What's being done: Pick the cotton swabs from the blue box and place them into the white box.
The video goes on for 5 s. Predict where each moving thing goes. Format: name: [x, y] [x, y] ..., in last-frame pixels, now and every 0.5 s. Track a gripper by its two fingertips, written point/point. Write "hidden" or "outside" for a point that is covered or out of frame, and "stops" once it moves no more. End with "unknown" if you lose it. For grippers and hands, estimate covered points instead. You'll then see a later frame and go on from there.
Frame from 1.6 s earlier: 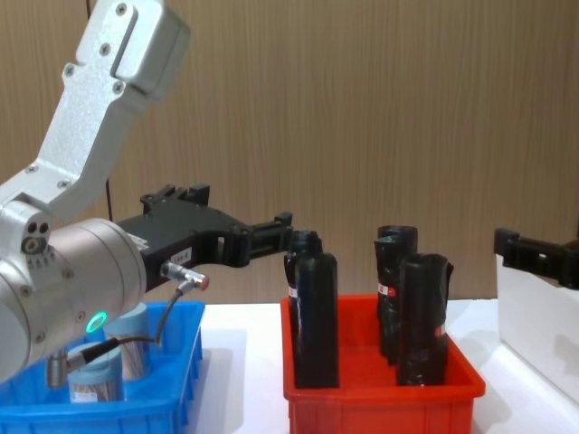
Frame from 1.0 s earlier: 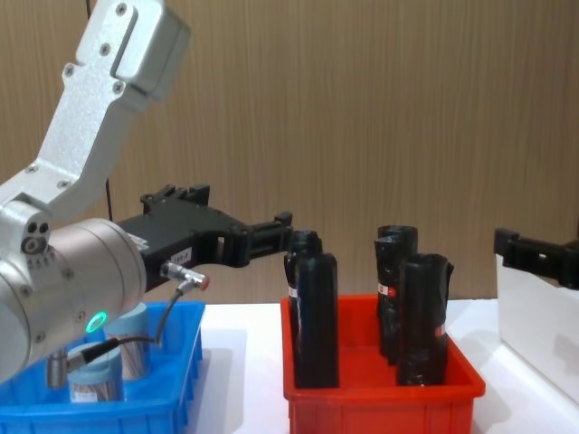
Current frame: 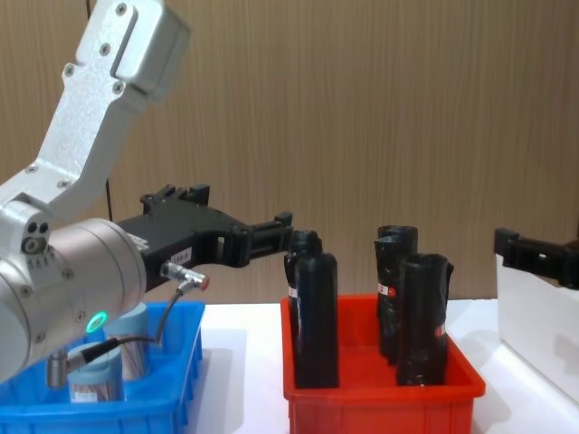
clear swab jar with blue lid: [96, 382] [96, 382] [96, 382] [96, 382] [96, 382] [96, 382] [96, 382] [96, 382] [97, 379] [103, 367] [109, 355]
left gripper: [203, 197]/[286, 228] [178, 218]/[262, 243] [154, 239]/[238, 257] [129, 259]/[214, 272] [82, 306]/[169, 311] [58, 335]/[145, 339] [47, 346]/[132, 351] [39, 352]/[122, 361] [47, 358]/[125, 366] [65, 343]/[130, 351] [83, 328]/[135, 336]

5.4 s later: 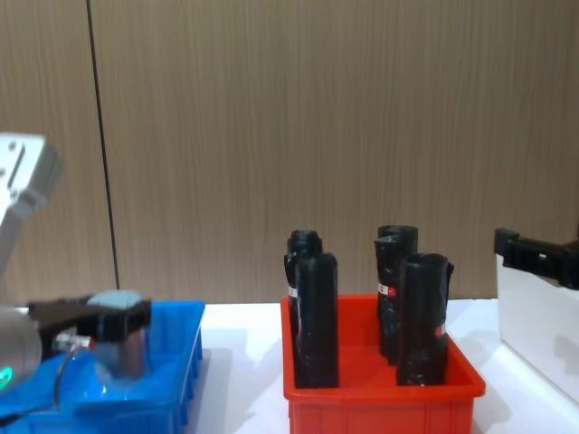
clear swab jar with blue lid: [119, 335] [174, 270] [228, 240] [277, 234] [302, 232] [310, 231] stops
left gripper: [99, 307]/[143, 315] [155, 237]/[198, 244] [217, 204]/[252, 208] [272, 195]/[304, 199] [300, 191]/[331, 194] [308, 190]/[340, 192] stops
right gripper: [500, 242]/[577, 230] [500, 242]/[577, 230] [500, 242]/[577, 230] [500, 242]/[577, 230] [500, 242]/[577, 230] [495, 246]/[574, 231] [469, 261]/[543, 238] [418, 279]/[482, 251] [368, 272]/[425, 250] [333, 265]/[384, 247] [317, 263]/[371, 246]

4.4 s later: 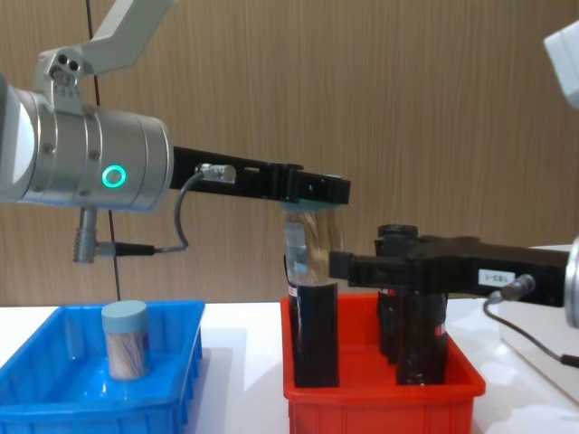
clear swab jar with blue lid: [313, 231] [313, 231] [313, 231] [313, 230] [315, 226] [317, 221] [322, 219] [349, 221] [415, 219] [503, 208] hidden
left gripper: [312, 189]/[345, 192] [312, 189]/[345, 192] [312, 189]/[345, 192] [311, 189]/[345, 192] [305, 188]/[349, 192] [299, 188]/[352, 192] stops
right gripper: [335, 265]/[385, 248] [319, 264]/[372, 246] [304, 262]/[360, 244] [291, 260]/[348, 242] [290, 254]/[341, 238] [289, 248]/[334, 234] [291, 244]/[334, 232] [320, 245]/[362, 233] [390, 242]/[429, 231] [477, 229]/[519, 220] outside

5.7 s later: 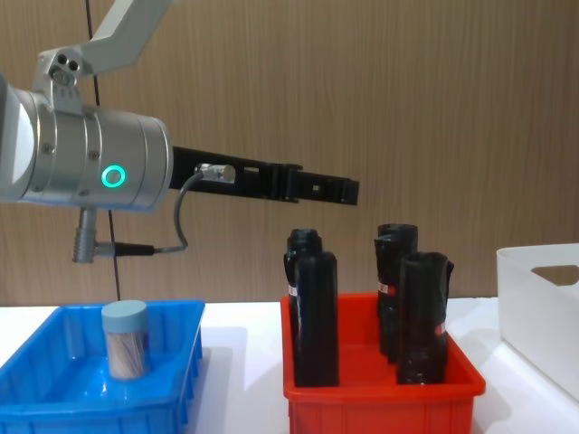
left gripper: [295, 187]/[354, 193] [295, 187]/[354, 193] [294, 188]/[353, 193] [257, 198]/[329, 214] [225, 200]/[303, 227] [204, 198]/[287, 228] stops
right gripper: outside outside outside outside [557, 254]/[577, 244] [529, 253]/[577, 241] [506, 245]/[577, 232] [500, 242]/[577, 230] stops

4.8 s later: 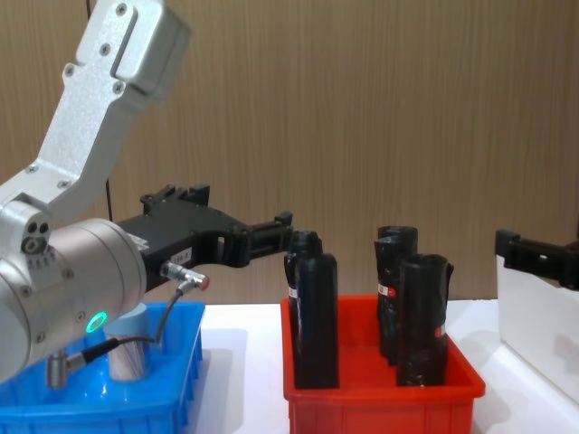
black garbage bag roll: [422, 327] [422, 327] [422, 327] [422, 327] [422, 327] [423, 327] [424, 325] [423, 322] [425, 292] [455, 231] [513, 182]
right gripper: [501, 243]/[577, 231] [498, 245]/[571, 231] [474, 259]/[536, 244] [448, 278]/[501, 261] [422, 293]/[471, 275] [407, 299]/[452, 281] [408, 295]/[444, 281] [408, 290]/[439, 278] [413, 257]/[444, 246] [448, 197]/[478, 189] [509, 150]/[538, 145]

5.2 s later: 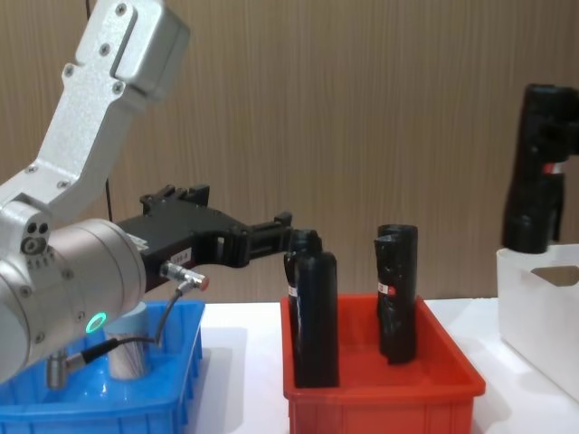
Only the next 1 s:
black garbage bag roll: [539, 168] [577, 163] hidden

